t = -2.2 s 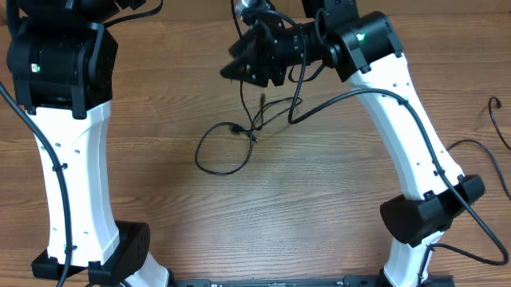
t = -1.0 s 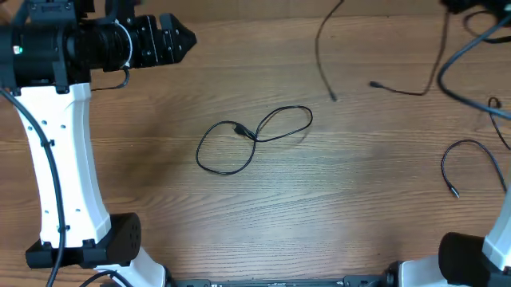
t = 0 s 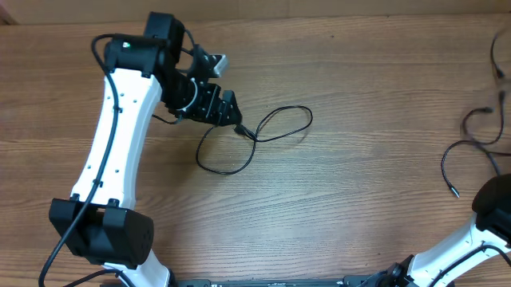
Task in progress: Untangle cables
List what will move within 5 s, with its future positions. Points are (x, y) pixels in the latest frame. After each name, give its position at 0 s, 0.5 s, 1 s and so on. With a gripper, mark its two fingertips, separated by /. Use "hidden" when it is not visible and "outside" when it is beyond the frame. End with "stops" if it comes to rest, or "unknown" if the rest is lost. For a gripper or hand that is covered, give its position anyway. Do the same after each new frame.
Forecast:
short looped black cable: (252, 138) (252, 138) (252, 138) (252, 138) (251, 138) (255, 137) (334, 95) (440, 40) (463, 46) (461, 41) (461, 41)
robot's left gripper: (212, 114)/(240, 119) (211, 110)/(241, 117) (197, 103)/(234, 110) (170, 100)/(212, 102) (171, 104)/(212, 106) stops
robot's right gripper: outside (498, 5)/outside (356, 44)/(383, 62) (288, 105)/(319, 121) (275, 122)/(292, 132) (291, 131)/(291, 131) (355, 35)/(355, 35) outside outside outside/(508, 20) (424, 27)/(461, 43)

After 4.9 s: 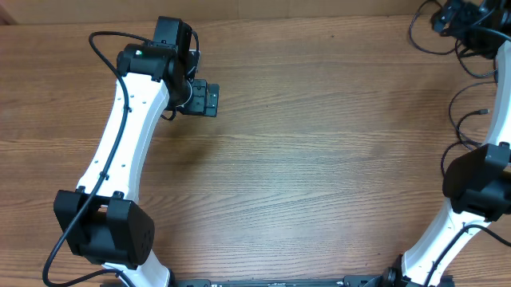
robot's left gripper: (171, 105)/(212, 108) (171, 105)/(212, 108) (171, 105)/(212, 108) (171, 106)/(212, 108) (174, 82)/(215, 84) (147, 81)/(199, 92) (149, 143)/(198, 154) (161, 164)/(203, 172) stops
robot's right gripper: (433, 22)/(469, 39) (358, 57)/(397, 63) (312, 82)/(352, 80) (313, 82)/(352, 80) (312, 81)/(352, 80) (313, 81)/(352, 80) (313, 81)/(352, 80) (313, 81)/(352, 80) (313, 81)/(352, 80) (313, 81)/(352, 80) (324, 55)/(364, 54)

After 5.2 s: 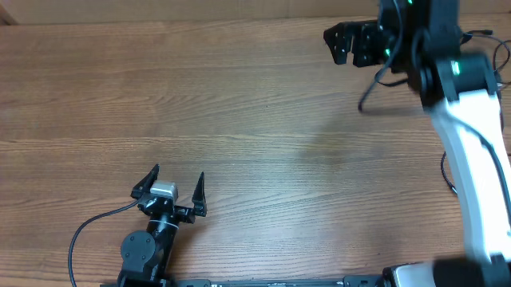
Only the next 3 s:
robot's right gripper: (329, 35)/(371, 29) (337, 101)/(379, 85) (346, 154)/(386, 143) (351, 167)/(390, 159) (355, 167)/(398, 156) (360, 164)/(404, 156) (361, 164)/(404, 156)

